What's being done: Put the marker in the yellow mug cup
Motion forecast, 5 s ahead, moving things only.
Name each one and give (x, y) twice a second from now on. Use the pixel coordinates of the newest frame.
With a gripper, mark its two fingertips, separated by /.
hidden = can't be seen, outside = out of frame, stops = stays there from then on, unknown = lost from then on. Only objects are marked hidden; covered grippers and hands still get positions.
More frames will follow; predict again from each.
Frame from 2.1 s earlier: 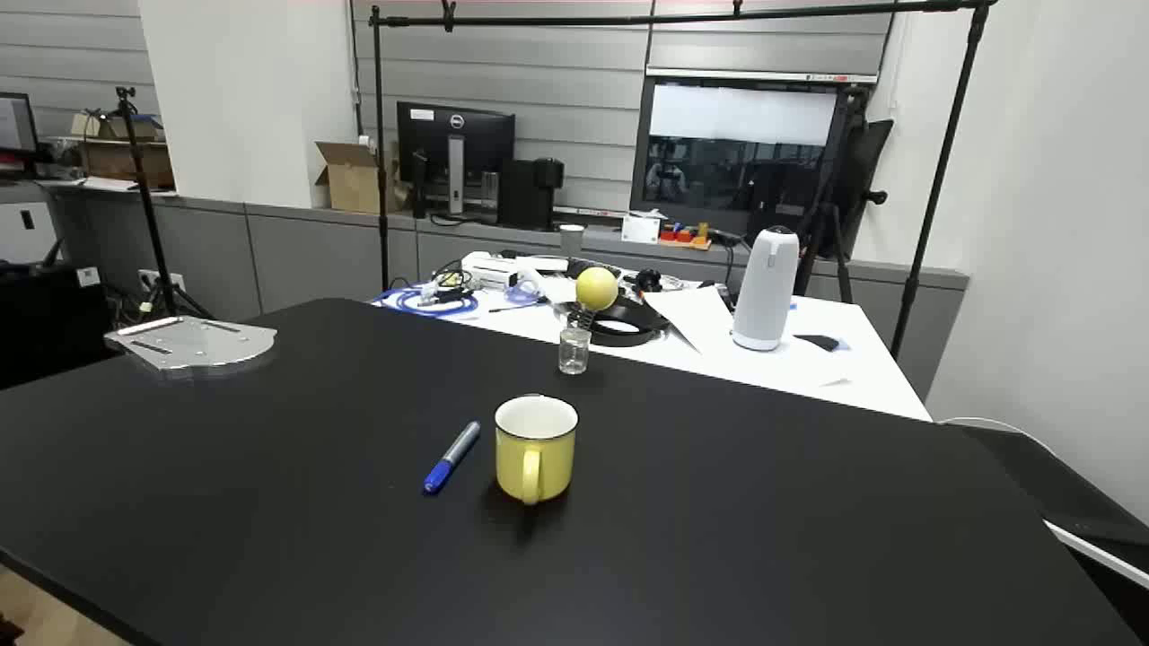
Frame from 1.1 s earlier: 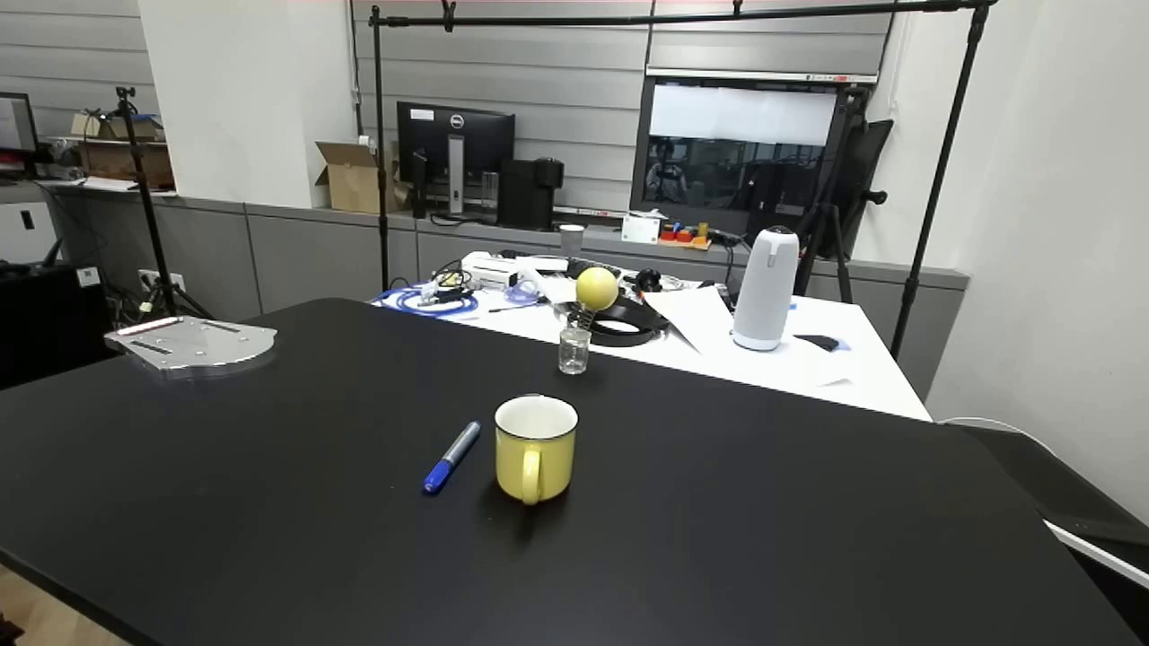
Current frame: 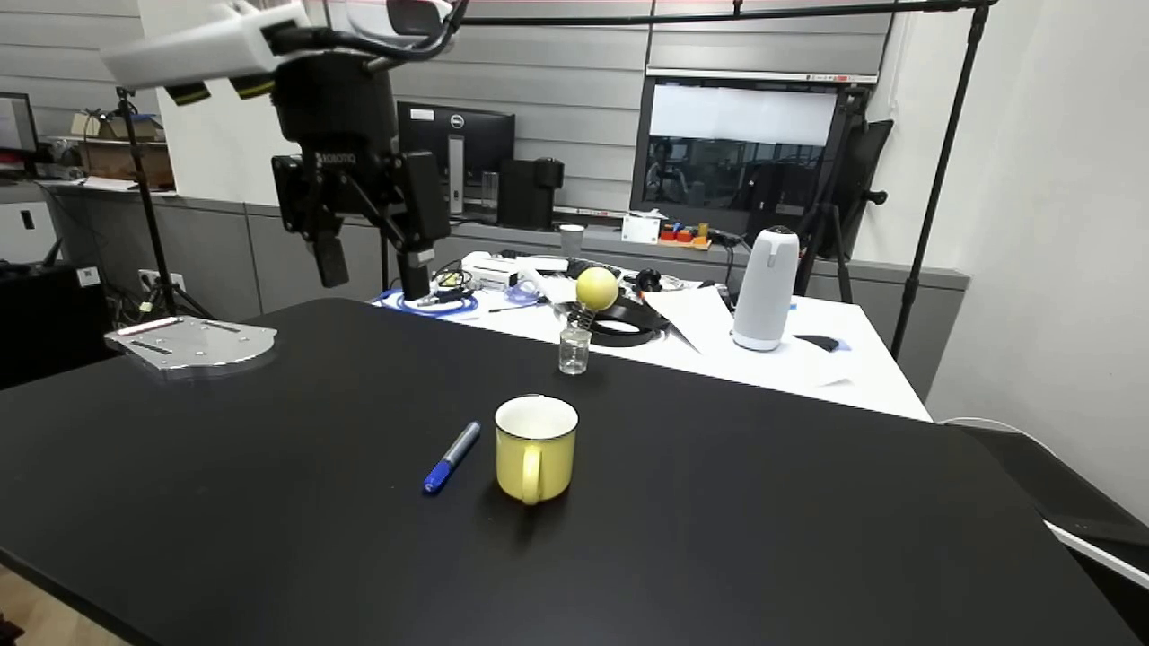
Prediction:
gripper: (415, 292)/(341, 281) (426, 323)/(353, 321) (398, 423)/(337, 414) (413, 474)/(358, 457) (424, 458)/(373, 436) (444, 468)/(391, 445) (448, 466)/(394, 445) (448, 466)/(394, 445) (460, 449)/(401, 435) (497, 433)/(433, 427) (510, 432)/(444, 428)

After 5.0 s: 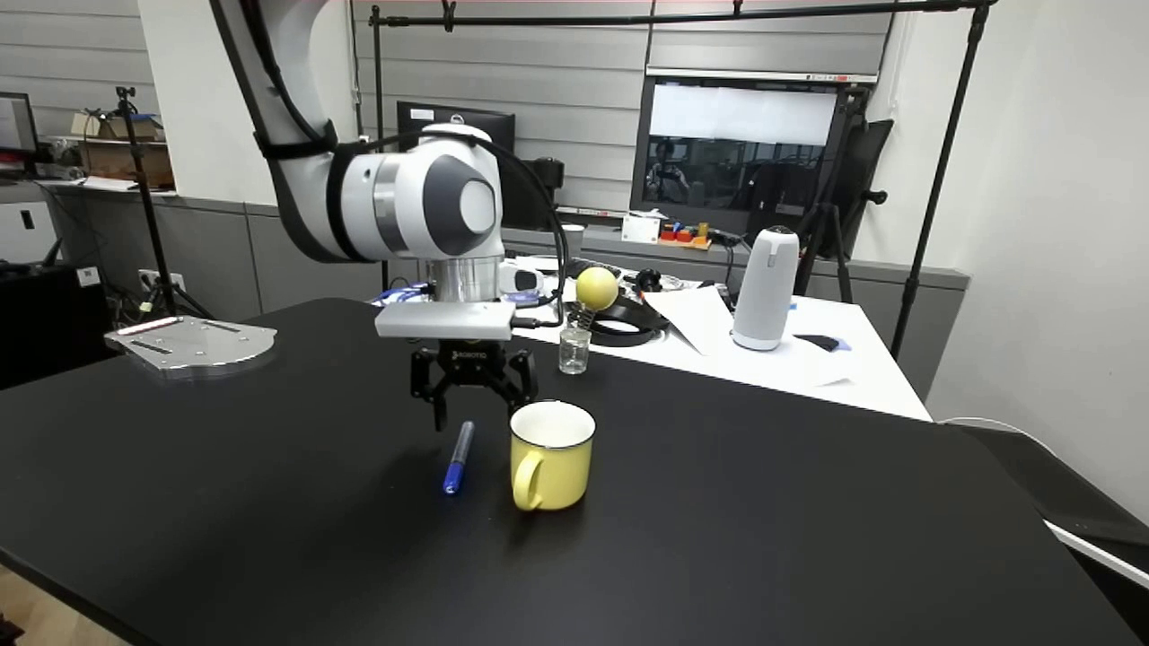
blue-capped marker: (458, 458) (465, 458) (467, 458) (467, 453) (489, 416) (526, 356) (567, 331) (573, 354) (564, 380) (562, 401) (559, 421)
gripper: (510, 432)/(444, 428) (487, 459)/(419, 457) (484, 456)/(447, 454) (482, 447)/(464, 446) (492, 421)/(474, 420) (540, 343)/(523, 343) (587, 312)/(570, 312) (600, 337)/(583, 336) (591, 340)/(575, 338) (583, 343)/(567, 340) (580, 383)/(556, 376)

